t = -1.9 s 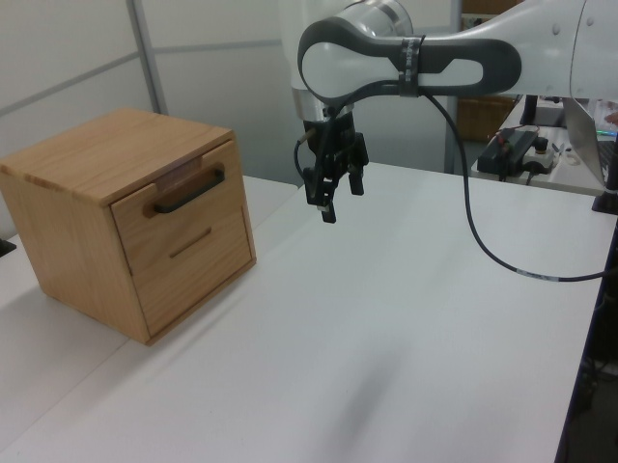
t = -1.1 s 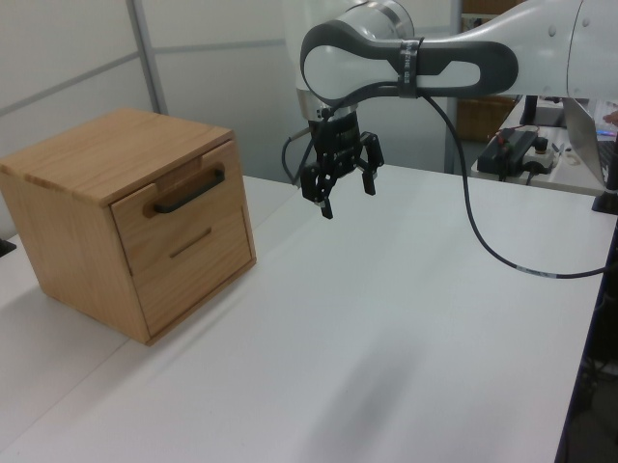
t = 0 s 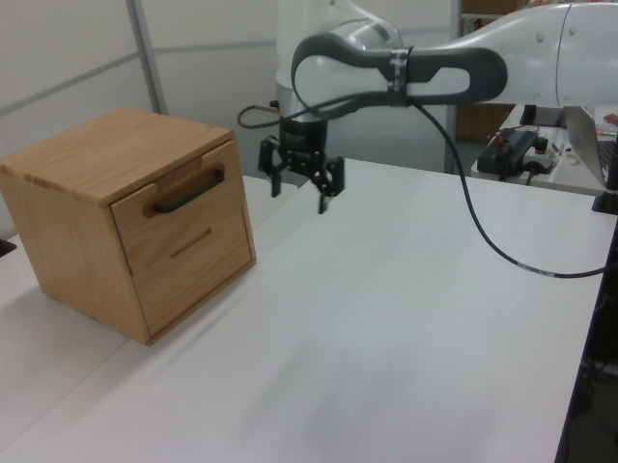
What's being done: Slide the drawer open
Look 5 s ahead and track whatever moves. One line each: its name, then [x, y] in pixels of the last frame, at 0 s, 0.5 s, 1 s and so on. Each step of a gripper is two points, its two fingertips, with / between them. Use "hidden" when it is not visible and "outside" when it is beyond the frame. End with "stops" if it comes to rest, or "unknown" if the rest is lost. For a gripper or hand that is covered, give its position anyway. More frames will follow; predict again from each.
wooden drawer with black handle: [141, 190] [141, 190] [141, 190] [141, 190] [141, 190] [147, 191] [167, 197] [179, 201] stops
gripper: [323, 211]/[280, 195] [251, 212]/[219, 180] [222, 209]/[195, 171] [204, 198]/[189, 173] [199, 196]/[195, 190] [207, 198]/[202, 192] [226, 204]/[222, 197] [258, 204]/[252, 199] [266, 204]/[259, 199] [263, 210]/[246, 196] [260, 217]/[237, 200]

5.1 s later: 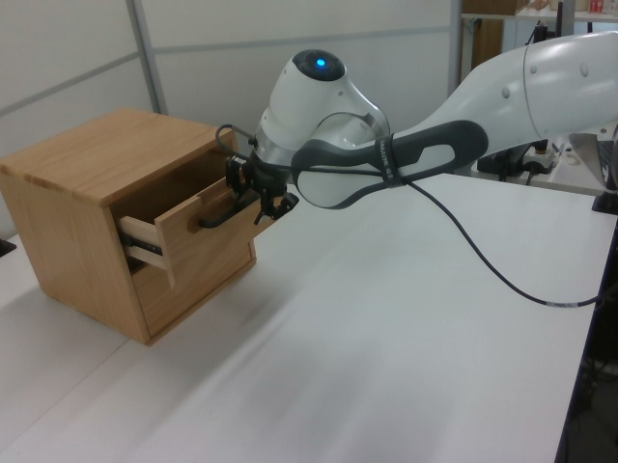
wooden drawer with black handle: [180, 202] [182, 203] [196, 206] [212, 213] [226, 219] stops
gripper: [259, 219]/[238, 204] [249, 213]/[242, 208] [268, 216]/[261, 212] [289, 220]/[282, 215] [315, 229]/[307, 225] [333, 221]/[313, 211] [370, 214]/[323, 203] [384, 187]/[330, 198] [380, 185]/[339, 210] [391, 191]/[361, 216] [390, 194]/[364, 218]

